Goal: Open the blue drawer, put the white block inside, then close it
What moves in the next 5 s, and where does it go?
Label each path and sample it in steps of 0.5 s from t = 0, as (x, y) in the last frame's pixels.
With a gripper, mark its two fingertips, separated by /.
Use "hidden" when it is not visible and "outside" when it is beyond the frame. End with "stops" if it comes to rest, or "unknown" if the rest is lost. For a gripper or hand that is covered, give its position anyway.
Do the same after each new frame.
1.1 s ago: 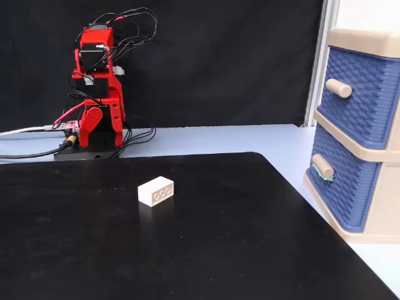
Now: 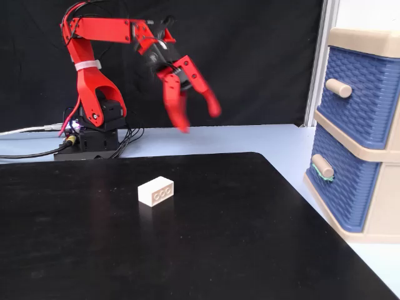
white block: (156, 191) (156, 191) (156, 191) (156, 191) (156, 191) (156, 191) (156, 191) (155, 191) (157, 169) (234, 123) hidden
blue drawer with green-banded handle: (384, 174) (384, 174) (384, 174) (384, 174) (377, 173) (308, 170) (304, 170) stops
red robot gripper: (216, 116)/(186, 131) (253, 143)/(239, 171) (315, 156)/(303, 189) (324, 155)/(317, 179) (316, 156)/(311, 175) (242, 154)/(232, 171) (207, 148)/(189, 168) (167, 190)/(143, 185) (170, 174)/(145, 169) (250, 123)/(220, 129) (249, 107)/(214, 115)

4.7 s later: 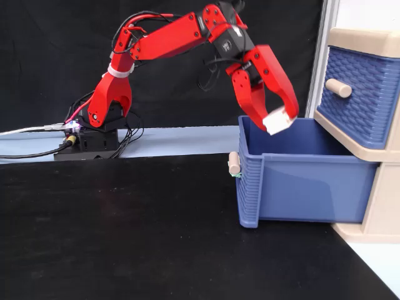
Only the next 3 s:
blue drawer with green-banded handle: (304, 170) (304, 170) (314, 171) (351, 172) (380, 173) stops
red robot gripper: (294, 116)/(266, 129) (219, 101)/(179, 105) (244, 162)/(203, 161) (252, 149)/(210, 152) (232, 137)/(188, 141) (150, 143)/(111, 142) (113, 157)/(80, 156)

